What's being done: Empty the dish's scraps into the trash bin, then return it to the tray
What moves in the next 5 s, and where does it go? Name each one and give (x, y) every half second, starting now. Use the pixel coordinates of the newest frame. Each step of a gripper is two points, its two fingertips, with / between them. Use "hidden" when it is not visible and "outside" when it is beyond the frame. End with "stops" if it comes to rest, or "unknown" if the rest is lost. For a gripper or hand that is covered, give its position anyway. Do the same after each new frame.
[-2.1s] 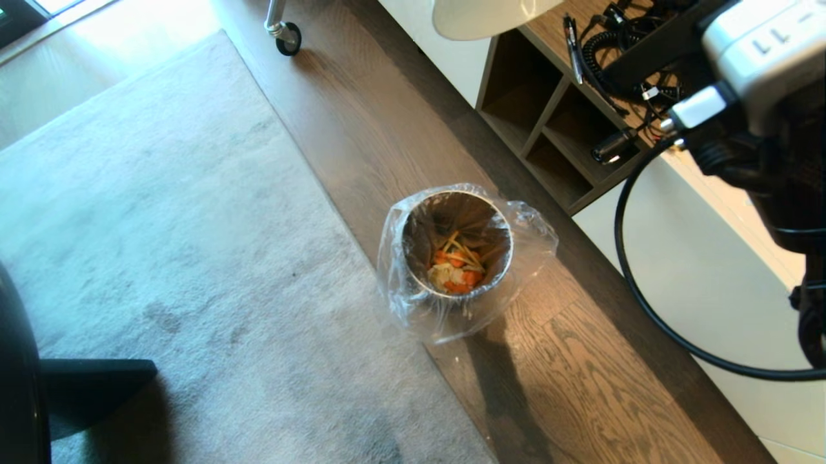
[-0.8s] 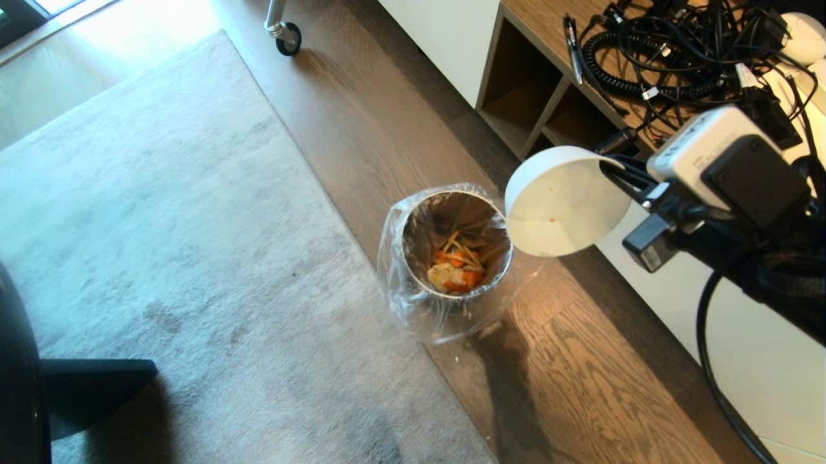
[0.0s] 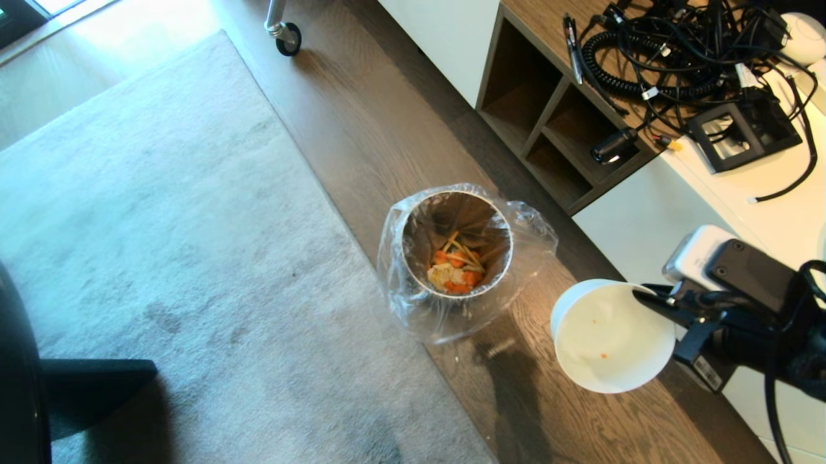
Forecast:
white bowl: (613, 335) (656, 383) (733, 442) (776, 458) (782, 463) hidden (772, 463) hidden hidden hidden hidden
robot's right gripper: (634, 293)/(636, 290) (678, 340)/(680, 338) (776, 429)/(779, 428) outside outside outside outside outside outside outside outside

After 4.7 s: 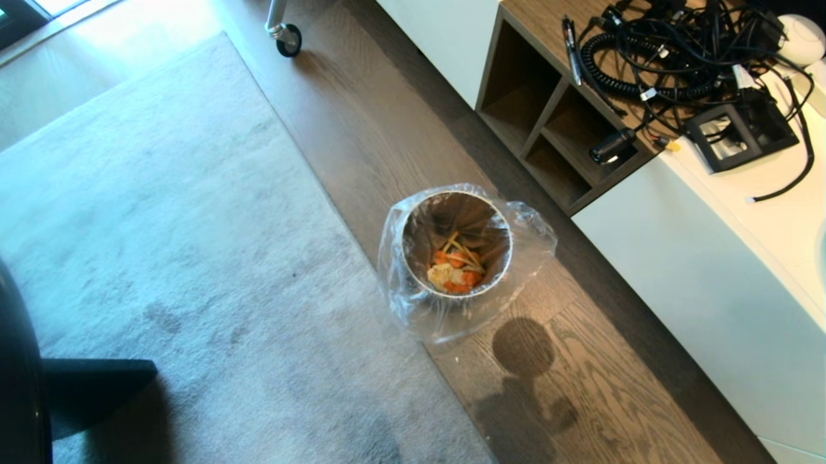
white bowl: hidden (825, 432) (811, 444) (795, 456) stops

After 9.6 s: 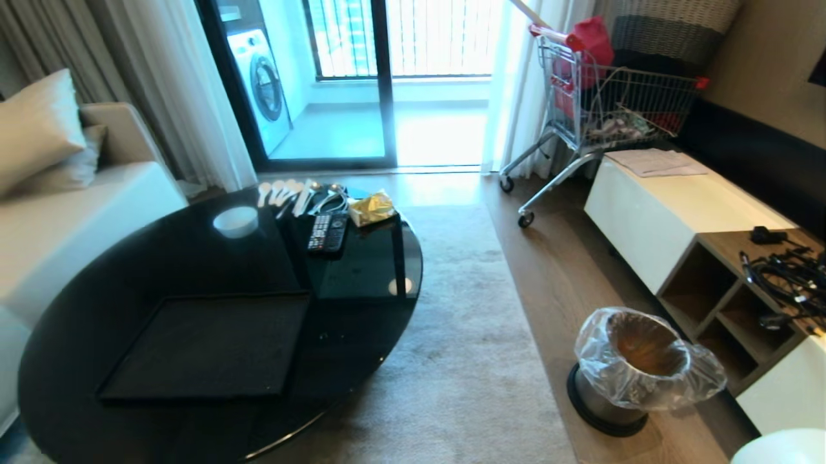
white bowl: (795, 460) (796, 460) (796, 460) (796, 459) (796, 460) (795, 461) (795, 462) (788, 457) (711, 409) (587, 360) (483, 356)
robot's right gripper: outside outside outside outside outside outside outside outside (780, 367)/(782, 365) (600, 302)/(601, 299) (491, 328)/(492, 326)

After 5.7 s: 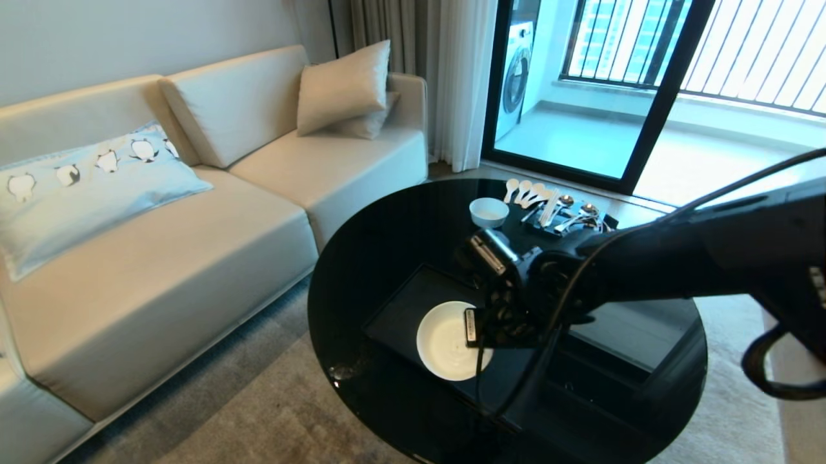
white bowl: (456, 340) (465, 332) (474, 324) (477, 328) stops
robot's right gripper: (488, 337)/(490, 337) (490, 335)/(492, 336) (501, 332)/(503, 333) (495, 333)/(518, 344) (492, 320)/(531, 338) (492, 256)/(541, 265) (517, 179)/(523, 177) (625, 170)/(626, 170) (811, 204)/(813, 204) outside outside

